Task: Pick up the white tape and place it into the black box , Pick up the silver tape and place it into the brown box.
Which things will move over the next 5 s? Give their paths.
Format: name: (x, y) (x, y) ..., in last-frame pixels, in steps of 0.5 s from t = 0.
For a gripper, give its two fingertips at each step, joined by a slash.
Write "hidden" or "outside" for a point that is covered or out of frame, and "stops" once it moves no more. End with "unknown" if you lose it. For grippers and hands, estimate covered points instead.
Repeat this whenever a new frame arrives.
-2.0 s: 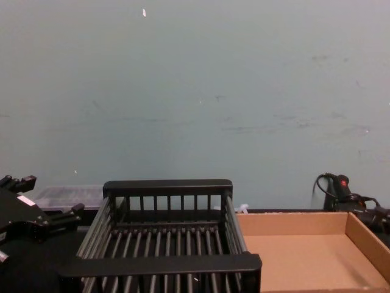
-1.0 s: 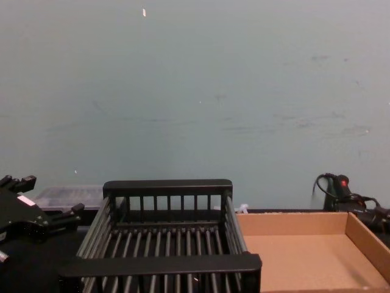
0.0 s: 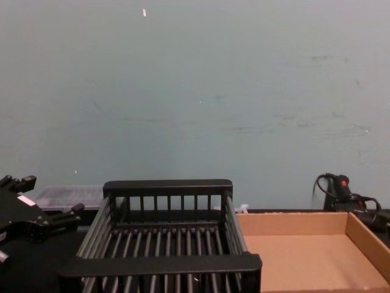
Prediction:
robot's right gripper: (381, 212)/outside outside outside outside outside outside outside outside outside outside outside

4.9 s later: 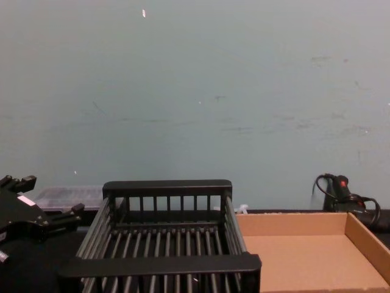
white tape roll: hidden hidden hidden (378, 292) (372, 283) (348, 260) (314, 234) (277, 215) (244, 201) (217, 196) (200, 197)
robot's right gripper: outside outside outside outside outside (376, 233)/(381, 231) (336, 207)/(341, 205) (296, 191)/(301, 190) (263, 176)/(267, 174) (234, 173)/(238, 171) (219, 174)/(223, 172)

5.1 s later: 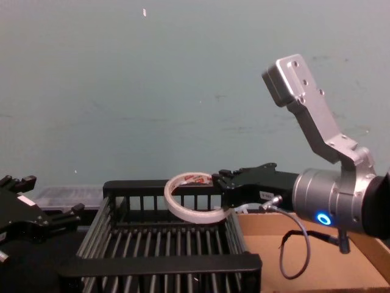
white tape roll: (199, 198) (199, 195) (199, 195) (192, 199) (186, 208) (184, 235) (185, 258) (191, 261) stops
robot's right gripper: (218, 174)/(222, 172) (219, 171)/(223, 169) (218, 172)/(223, 170) (219, 172)/(223, 170) (201, 180)/(206, 178) (197, 186)/(202, 183) (193, 187)/(204, 181) (182, 191)/(212, 177) (179, 190)/(218, 172) (188, 186)/(230, 168) (211, 179)/(257, 164)

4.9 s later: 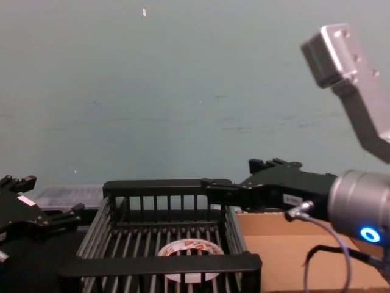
robot's right gripper: (207, 179)/(252, 163) (234, 190)/(281, 174) (247, 219)/(296, 196) (258, 263)/(308, 233) outside/(315, 288) outside outside outside outside outside outside

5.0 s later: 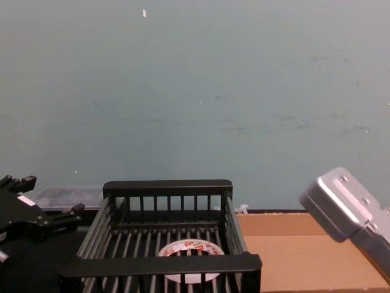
silver tape roll: hidden hidden hidden hidden hidden (239, 247) (252, 227) (270, 204) (284, 203) (293, 210) (295, 225)
robot's right gripper: outside outside outside outside (236, 292)/(245, 287) (243, 240)/(252, 237) (262, 205)/(271, 203) (285, 188)/(294, 188) (300, 183)/(309, 183) (308, 196)/(317, 196) (308, 214)/(317, 213)

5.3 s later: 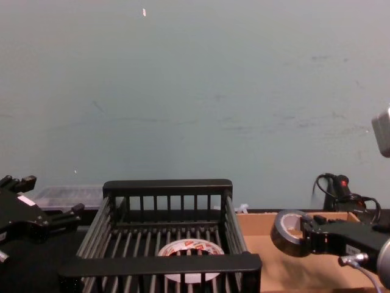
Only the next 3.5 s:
silver tape roll: (293, 233) (296, 251) (319, 264) stops
robot's right gripper: (306, 219)/(315, 218) (305, 218)/(316, 217) (292, 218)/(326, 216) (286, 218)/(333, 214) (299, 205)/(351, 198) (309, 205)/(362, 196) (314, 217)/(368, 207) (313, 219)/(368, 210)

